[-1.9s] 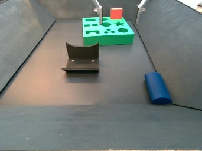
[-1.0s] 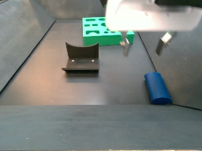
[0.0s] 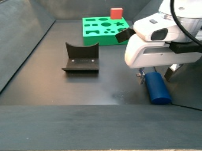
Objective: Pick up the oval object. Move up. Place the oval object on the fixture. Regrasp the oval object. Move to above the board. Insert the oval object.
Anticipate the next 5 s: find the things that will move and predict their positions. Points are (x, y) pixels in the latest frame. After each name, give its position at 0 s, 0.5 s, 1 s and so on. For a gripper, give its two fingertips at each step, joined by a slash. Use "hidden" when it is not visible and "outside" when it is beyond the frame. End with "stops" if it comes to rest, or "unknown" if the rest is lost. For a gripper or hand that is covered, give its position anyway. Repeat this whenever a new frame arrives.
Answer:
blue oval peg: (158, 88) (154, 88) (150, 88) (148, 87) (149, 87) (150, 85) (154, 77) (159, 66) (161, 51) (156, 33) (144, 20)
gripper: (141, 83)/(165, 79) (132, 84)/(155, 81) (129, 88)/(152, 85) (138, 88)/(148, 87) (139, 87)/(149, 85) (138, 86)/(148, 84) (142, 77)/(153, 75) (144, 68)/(155, 66) (149, 52)/(162, 51) (150, 34)/(164, 34) (130, 22)/(143, 22)

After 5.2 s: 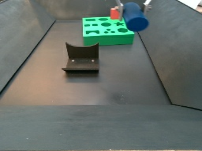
blue oval peg: (135, 17) (120, 12) (105, 13) (93, 14) (85, 18) (82, 31) (82, 50) (82, 53) stops
gripper: (124, 20)/(137, 20) (111, 16)/(123, 16) (98, 15)/(110, 16) (87, 14)/(99, 15) (76, 13)/(88, 14) (76, 29)/(88, 29) (77, 49)/(87, 49) (70, 49)/(92, 48) (67, 34)/(91, 34) (65, 16)/(91, 15) (67, 4)/(92, 3)

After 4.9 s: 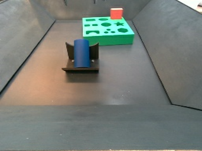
blue oval peg: (82, 53) (82, 53) (82, 53) (82, 53) (82, 53) (82, 53) (82, 53) (82, 53) (82, 53) (82, 53) (83, 48)
gripper: (67, 3)/(93, 2) (66, 6)/(92, 3) (66, 7)/(93, 4) (66, 6)/(94, 4) (66, 5)/(94, 4) (65, 4)/(94, 2) (69, 21)/(96, 18) (72, 38)/(96, 36) (73, 50)/(95, 48) (72, 52)/(95, 49) (78, 46)/(89, 44)

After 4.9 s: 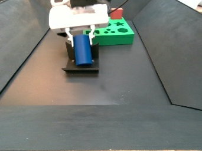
blue oval peg: (83, 50) (83, 38) (82, 21) hidden hidden hidden hidden hidden hidden hidden hidden
gripper: (78, 48)/(88, 47) (77, 35)/(89, 33) (76, 18)/(89, 16) outside outside outside outside outside outside outside outside

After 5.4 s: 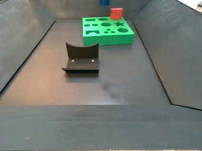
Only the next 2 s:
blue oval peg: (105, 0) (104, 2) (103, 7) (104, 9) (106, 11)
gripper: outside outside (99, 2)/(106, 2) (101, 6)/(108, 7) (103, 9)/(109, 10)

